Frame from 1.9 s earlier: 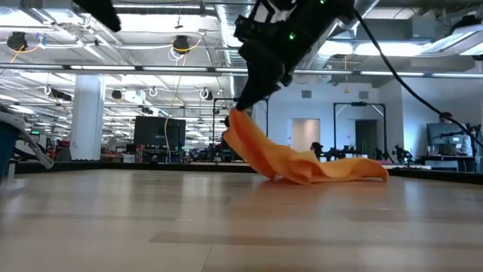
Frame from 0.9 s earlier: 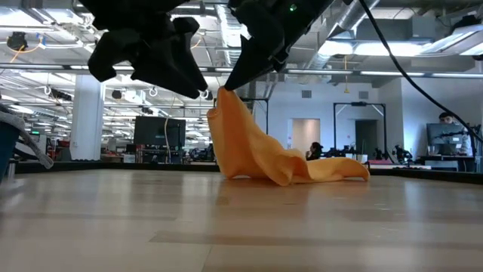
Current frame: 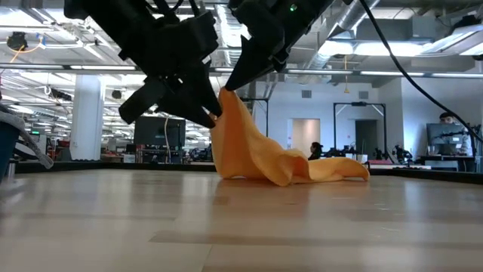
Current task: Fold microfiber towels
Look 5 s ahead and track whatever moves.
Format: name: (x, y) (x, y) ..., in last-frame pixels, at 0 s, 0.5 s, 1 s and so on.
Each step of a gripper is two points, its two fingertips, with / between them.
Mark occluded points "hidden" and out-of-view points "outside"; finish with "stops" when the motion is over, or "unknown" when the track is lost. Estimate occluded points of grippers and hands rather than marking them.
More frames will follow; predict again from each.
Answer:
orange microfiber towel: (268, 154) (260, 154) (246, 155) (234, 157) (233, 157) (233, 157) (232, 157) (232, 154) (232, 149) (231, 119) (239, 99)
robot's left gripper: (221, 115)/(214, 126) (213, 128)/(211, 132) (186, 123)/(186, 123) (165, 122)/(165, 122) (165, 122)/(165, 122) (165, 123)/(165, 123) (162, 125)/(162, 125) (160, 125)/(160, 125) (158, 113)/(158, 113) (186, 42)/(186, 42) (174, 43)/(174, 43)
robot's right gripper: (228, 88)/(228, 88) (229, 88)/(229, 88) (277, 116)/(276, 116) (315, 121)/(308, 121) (337, 194)/(314, 182) (325, 193)/(310, 181) (309, 190)/(300, 181) (301, 188)/(301, 187) (314, 139)/(314, 139) (315, 66)/(315, 66) (327, 39)/(327, 39)

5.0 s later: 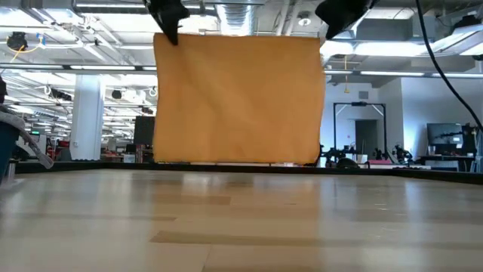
orange microfiber towel: (239, 99) (169, 128) (179, 124) (211, 119) (205, 112) (196, 101) (187, 89) (185, 82) (213, 94) (229, 106) (247, 105)
robot's left gripper: (174, 43)/(174, 43) (182, 57)/(182, 57) (191, 41)/(191, 41) (199, 24)/(199, 24) (210, 10)/(210, 10) outside outside outside (170, 5)/(170, 5) (169, 57)/(169, 57) (200, 49)/(200, 49)
robot's right gripper: (327, 39)/(327, 39) (326, 48)/(326, 48) (271, 33)/(271, 36) (218, 40)/(223, 40) (214, 50)/(219, 49) (220, 64)/(223, 62) (226, 73)/(228, 72) (236, 87)/(236, 86) (271, 57)/(271, 57) (290, 54)/(290, 54) (300, 56)/(300, 56)

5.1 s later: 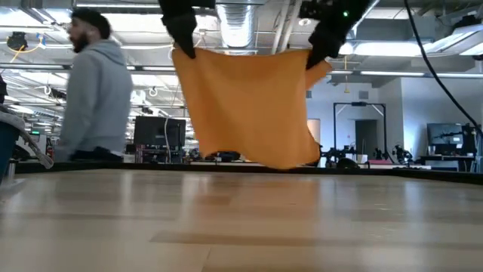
orange microfiber towel: (251, 104) (231, 137) (227, 151) (228, 156) (233, 156) (238, 156) (237, 156) (239, 163) (240, 170) stops
robot's left gripper: (193, 57)/(193, 57) (149, 107)/(149, 107) (121, 132)/(121, 132) (142, 140)/(142, 140) (166, 138)/(166, 138) (172, 137)/(172, 137) (170, 136)/(170, 136) (171, 136)/(172, 136) (167, 133)/(172, 137) (173, 119)/(177, 121) (175, 83)/(178, 80)
robot's right gripper: (304, 67)/(304, 67) (321, 114)/(321, 114) (339, 150)/(339, 150) (331, 157)/(330, 157) (321, 152)/(321, 152) (312, 149)/(312, 148) (309, 149)/(309, 149) (306, 152)/(307, 148) (300, 154)/(305, 144) (322, 152)/(312, 146) (330, 180)/(322, 170)

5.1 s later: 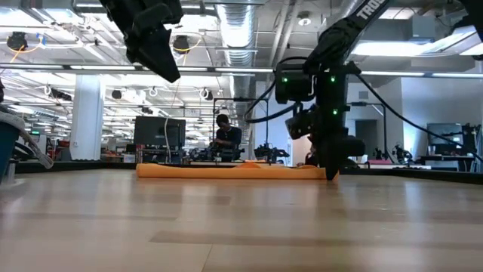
orange microfiber towel: (239, 171) (237, 170) (229, 166) (211, 159) (194, 155) (188, 155) (186, 159) (184, 168) stops
robot's left gripper: (174, 82)/(178, 79) (174, 80)/(178, 77) (173, 78)/(176, 74) (171, 76)/(174, 72) (171, 75)/(173, 71) (164, 66)/(166, 61) (163, 66)/(165, 60) (156, 71)/(158, 66) (154, 123)/(150, 125) (169, 167)/(165, 176) (170, 173)/(168, 179)
robot's right gripper: (330, 181)/(323, 172) (325, 177)/(324, 176) (289, 143)/(289, 143) (224, 121)/(224, 121) (184, 119)/(184, 119) (168, 118)/(168, 116) (165, 120)/(168, 111) (181, 100)/(187, 93) (193, 73)/(196, 70) (195, 70)/(198, 66) (201, 71)/(203, 66)

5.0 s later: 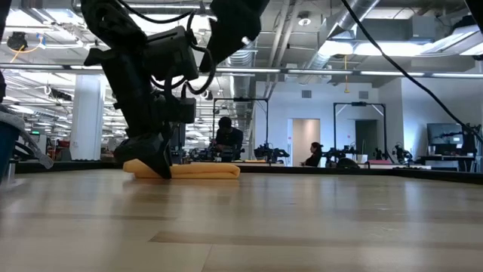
orange microfiber towel: (183, 170) (173, 169) (132, 153) (49, 127) (20, 116) (3, 110) hidden hidden hidden hidden hidden
robot's left gripper: (170, 173)/(168, 179) (161, 176)/(161, 176) (124, 143)/(124, 143) (16, 80)/(16, 80) outside outside outside outside outside outside outside
robot's right gripper: (201, 71)/(203, 66) (239, 46)/(240, 43) (258, 16)/(260, 17) (259, 18)/(261, 19) (259, 18)/(261, 20) (259, 18)/(262, 20) (259, 18)/(262, 20) (262, 18)/(263, 19) (290, 2)/(290, 0) outside outside

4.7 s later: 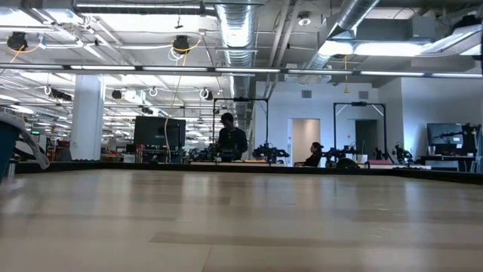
robot's left gripper: outside outside (99, 15)/(99, 15) (109, 47)/(109, 47) (115, 55)/(115, 55) stops
robot's right gripper: outside outside (373, 17)/(372, 18) (388, 43)/(387, 45) (393, 52)/(390, 54) (394, 58)/(390, 60) stops

